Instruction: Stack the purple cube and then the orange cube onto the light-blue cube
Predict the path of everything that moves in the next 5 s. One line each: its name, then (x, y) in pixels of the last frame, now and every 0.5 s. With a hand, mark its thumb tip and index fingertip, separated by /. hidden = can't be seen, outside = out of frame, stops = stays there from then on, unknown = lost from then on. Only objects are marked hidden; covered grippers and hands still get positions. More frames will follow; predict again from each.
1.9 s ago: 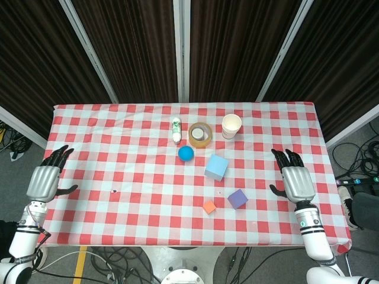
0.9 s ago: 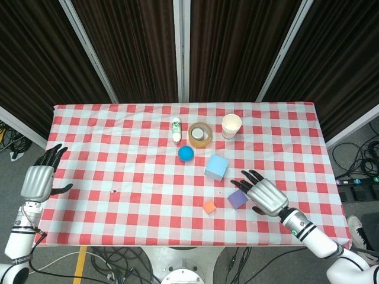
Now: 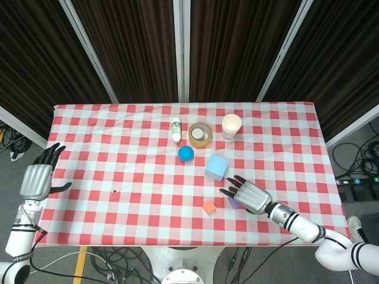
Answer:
purple cube: (237, 199) (237, 199) (239, 194) (236, 172) (229, 164) (223, 163) (221, 162) stops
left robot hand: (72, 183)/(66, 146) (71, 183)/(65, 146) (71, 183)/(65, 146) (71, 183)/(64, 146) (70, 182)/(63, 147) (68, 182)/(62, 147) (67, 183)/(60, 147) stops
right robot hand: (246, 209)/(219, 189) (242, 205)/(218, 186) (244, 201)/(221, 181) (242, 177)/(217, 164) (235, 169)/(208, 161) (229, 169)/(203, 162) (228, 168)/(201, 161) (226, 167)/(199, 160) (226, 167)/(198, 161) (226, 167)/(198, 160) (226, 164)/(195, 155)

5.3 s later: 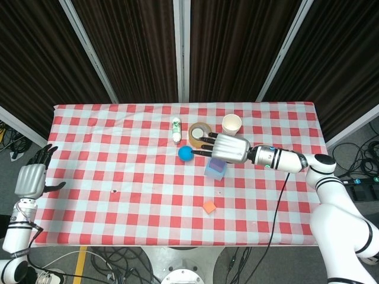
orange cube: (209, 207) (209, 207) (209, 207) (209, 207) (209, 207) (209, 207) (208, 207) (204, 202) (201, 179) (211, 159) (219, 159)
right robot hand: (226, 162)/(191, 151) (217, 181)/(182, 168) (216, 202)/(185, 187) (218, 210)/(188, 194) (217, 213)/(188, 197) (216, 213)/(187, 198) (213, 212)/(186, 198) (208, 207)/(182, 193) (205, 184)/(177, 170) (216, 166)/(184, 156) (225, 164)/(194, 154)

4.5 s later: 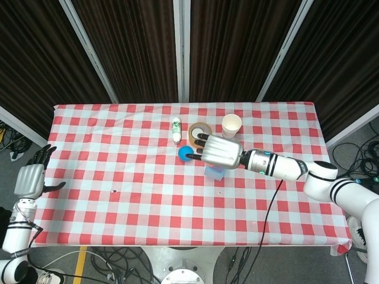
orange cube: (212, 159) (220, 159) stops
left robot hand: (66, 182)/(57, 147) (66, 183)/(57, 148) (66, 182)/(57, 148) (65, 182)/(55, 148) (62, 181)/(52, 147) (63, 182)/(52, 147) (62, 182)/(52, 148) (63, 182)/(52, 148) (64, 181)/(53, 147) (68, 180)/(58, 145) (75, 182)/(69, 148)
right robot hand: (217, 165)/(185, 156) (225, 164)/(195, 154) (227, 163)/(198, 153) (223, 160)/(194, 150) (225, 160)/(195, 151) (226, 161)/(197, 153) (225, 161)/(196, 153) (226, 160)/(193, 151) (226, 152)/(189, 138) (249, 146)/(227, 119) (285, 182)/(284, 149)

